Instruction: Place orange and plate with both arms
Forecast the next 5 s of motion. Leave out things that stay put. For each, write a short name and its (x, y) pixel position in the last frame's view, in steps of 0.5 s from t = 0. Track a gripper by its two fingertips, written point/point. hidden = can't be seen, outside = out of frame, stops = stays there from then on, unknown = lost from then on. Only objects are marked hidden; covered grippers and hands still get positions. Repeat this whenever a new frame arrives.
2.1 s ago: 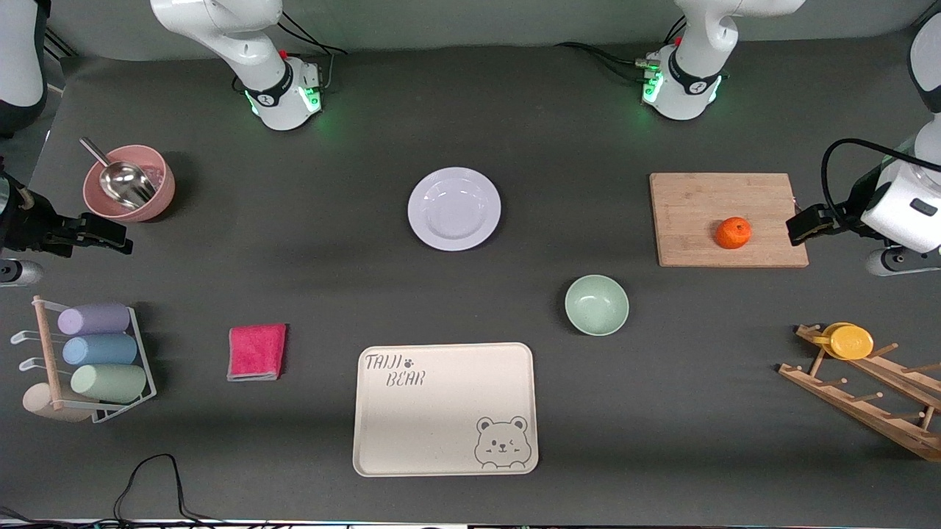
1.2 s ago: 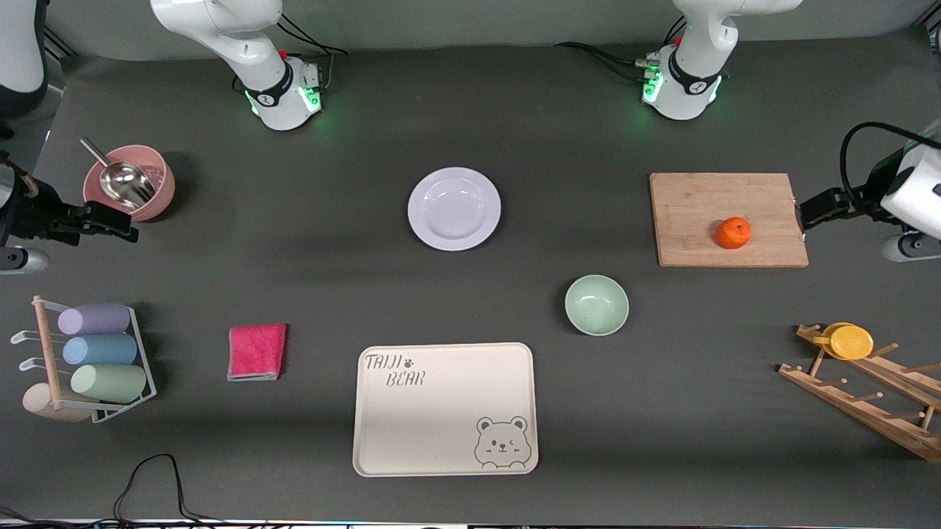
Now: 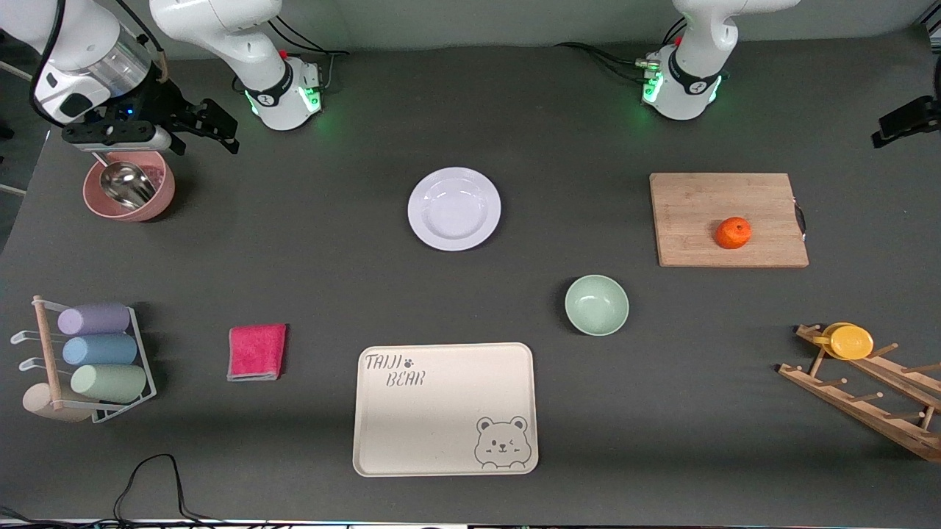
orange: (734, 232) (734, 232) (734, 232) (734, 232) (734, 232) (734, 232) (775, 213) (816, 186) (803, 193) hidden hidden
robot's left gripper: (880, 141)/outside (808, 157)/(860, 149) (763, 207)/(807, 201) (727, 242)/(766, 237) (717, 244)/(753, 240) (723, 241)/(750, 239) (760, 225)/(792, 223) (810, 193)/(850, 190) (733, 215)/(772, 211) (570, 233)/(603, 224) (484, 237)/(511, 226)
robot's right gripper: (185, 151)/(235, 150) (214, 151)/(259, 145) (271, 174)/(301, 161) (327, 194)/(342, 176) (353, 207)/(362, 192) (360, 206)/(365, 192) (363, 207)/(367, 192) (366, 206)/(369, 195) stops

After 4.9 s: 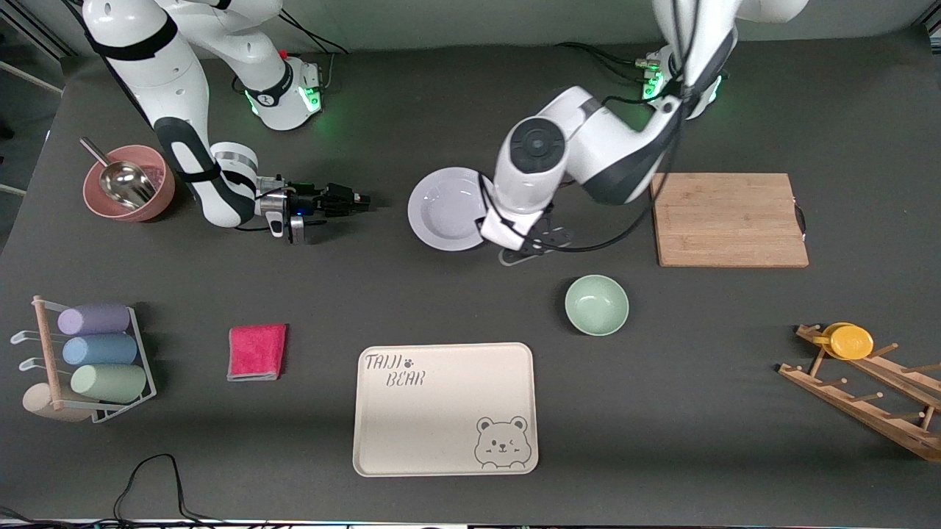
orange: hidden hidden hidden hidden (462, 213) (462, 213) (462, 213) (461, 214) (458, 218) (455, 221) (449, 261)
pale lavender plate: (454, 209) (454, 209) (454, 209) (454, 209) (454, 209) (454, 209) (454, 209) (454, 209) (450, 213) (447, 216) (442, 255)
robot's left gripper: (496, 236)/(524, 225) (457, 233)/(481, 222) (447, 222)/(470, 213) (443, 223)/(471, 212) (442, 230)/(476, 216) (528, 261)/(571, 245) (656, 280)/(707, 269) (759, 258)/(815, 248) (797, 237)/(855, 229) (794, 236)/(852, 228) (778, 234)/(837, 228)
robot's right gripper: (368, 206)/(370, 200) (368, 207)/(370, 201) (368, 207)/(370, 201) (368, 207)/(370, 201) (369, 209)/(371, 203) (380, 217)/(382, 211) (409, 219)/(412, 213) (419, 217)/(421, 212) (421, 217)/(422, 217) (412, 218)/(412, 217) (399, 254)/(399, 253)

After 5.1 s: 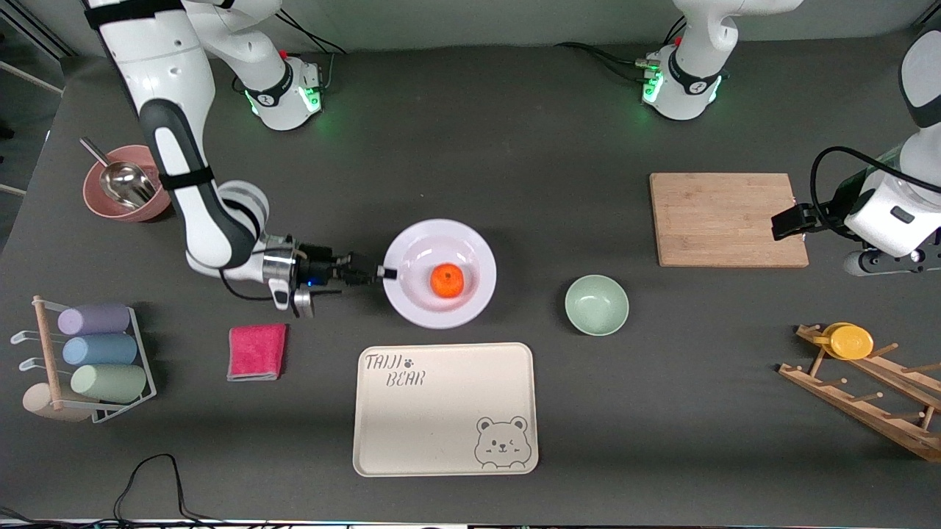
orange: (447, 279) (464, 355) (467, 403) (460, 408) stops
pale lavender plate: (440, 273) (456, 346) (458, 393) (454, 400) stops
robot's left gripper: (778, 234)/(836, 228) (779, 234)/(837, 228) (776, 232)/(835, 226) (774, 231)/(832, 224) (772, 228)/(831, 222) (772, 228)/(830, 222) (772, 229)/(831, 222) (791, 212)/(851, 204) stops
robot's right gripper: (398, 275)/(398, 274) (412, 350)/(413, 350) (413, 396)/(413, 395) (411, 398)/(412, 398) (410, 397)/(412, 397) (408, 397)/(412, 396) (399, 395)/(408, 395) (355, 387)/(370, 384) (253, 355)/(275, 346) (143, 280)/(180, 266) (92, 245)/(147, 230)

